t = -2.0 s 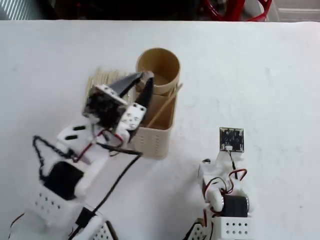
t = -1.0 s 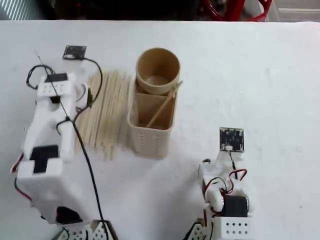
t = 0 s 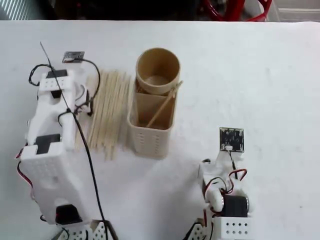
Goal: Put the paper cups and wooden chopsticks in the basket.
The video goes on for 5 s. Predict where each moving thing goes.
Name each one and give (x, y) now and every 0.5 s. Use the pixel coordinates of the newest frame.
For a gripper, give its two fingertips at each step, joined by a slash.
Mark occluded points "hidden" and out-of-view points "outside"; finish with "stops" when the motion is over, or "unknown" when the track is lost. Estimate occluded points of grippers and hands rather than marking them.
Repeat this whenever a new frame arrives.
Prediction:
wooden chopstick: (83, 113) (84, 113) (80, 110) (74, 91) (117, 54) (138, 52) (155, 51) (147, 107) (158, 120) (162, 125) (162, 125)
left gripper: (80, 109)/(90, 110) (83, 109)/(87, 109) (78, 107)/(82, 107) (72, 89)/(75, 89) (113, 57)/(118, 59) (134, 55)/(140, 58) (151, 53)/(157, 57) (150, 55)/(158, 59) (91, 88)/(98, 90) (81, 104)/(88, 105) (91, 106)/(98, 108)

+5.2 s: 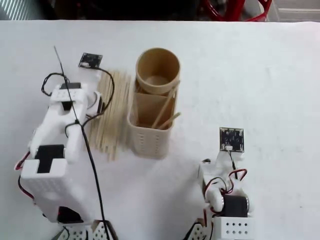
wooden chopstick: (96, 110) (95, 110) (93, 110) (90, 110) (90, 110) (90, 110) (90, 110) (90, 110) (90, 110) (91, 110) (91, 101)
wooden chopstick: (93, 113) (91, 113) (90, 113) (87, 113) stops
left gripper: (92, 107)/(98, 109) (90, 107)/(96, 108) (87, 107)/(94, 108) (83, 106)/(89, 107) (80, 104)/(87, 105) (79, 104)/(85, 105) (84, 106)/(91, 107) (88, 106)/(95, 107) (89, 107)/(96, 108) (89, 108)/(96, 109) (89, 100)/(93, 101)

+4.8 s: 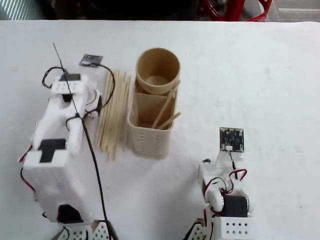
wooden chopstick: (162, 125) (162, 125) (162, 125) (162, 125) (163, 122) (163, 116) stops
wooden chopstick: (92, 109) (90, 88) (142, 53) (156, 78) (165, 101) (160, 109) stops
left gripper: (90, 109)/(94, 109) (87, 87)/(91, 88) (138, 53)/(144, 55) (156, 59)/(165, 64) (168, 63)/(178, 70) (101, 75)/(111, 77) (74, 97)/(82, 98) (84, 109)/(93, 111) (85, 112)/(94, 114) (82, 112)/(92, 114) (79, 112)/(88, 113)

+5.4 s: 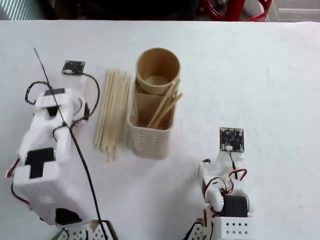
wooden chopstick: (81, 113) (82, 113) (69, 98) (117, 67) (154, 53) (160, 76) (146, 101) (138, 105) stops
left gripper: (78, 113)/(85, 113) (80, 113)/(83, 113) (67, 98)/(70, 99) (115, 64)/(120, 66) (150, 52)/(156, 55) (160, 68)/(166, 71) (133, 63)/(142, 67) (86, 63)/(96, 64) (75, 84)/(84, 84) (86, 97)/(94, 98) (96, 108)/(104, 109)

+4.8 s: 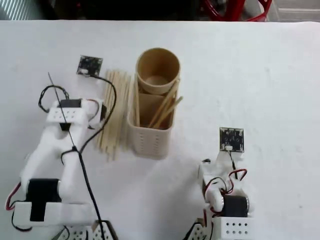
wooden chopstick: (102, 109) (102, 109) (102, 109) (102, 109) (101, 109) (96, 101) (89, 88) (107, 60) (109, 53) (134, 51) (153, 52)
left gripper: (94, 106)/(102, 108) (98, 109)/(106, 112) (98, 109)/(106, 111) (98, 109)/(105, 111) (98, 109)/(104, 111) (95, 101)/(99, 102) (87, 88)/(91, 89) (104, 65)/(109, 67) (106, 57)/(111, 58) (131, 49)/(137, 51) (151, 48)/(157, 51)

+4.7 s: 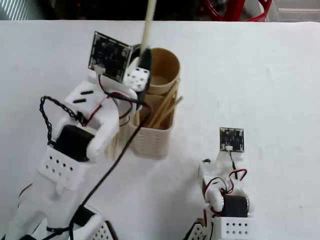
wooden chopstick: (143, 50) (160, 53) (161, 93) (162, 109) stops
wooden chopstick: hidden (95, 106) (95, 106) (95, 106) (95, 106) (95, 106) (95, 106) (95, 106) (95, 106) (95, 98) (117, 63)
left gripper: (141, 46)/(147, 49) (157, 50)/(164, 53) (159, 51)/(169, 55) (109, 49)/(117, 51) (70, 75)/(77, 76) (72, 96)/(79, 97) (81, 100)/(88, 101) (89, 104)/(97, 105) (93, 106)/(98, 107) (94, 98)/(98, 99) (115, 64)/(119, 66)

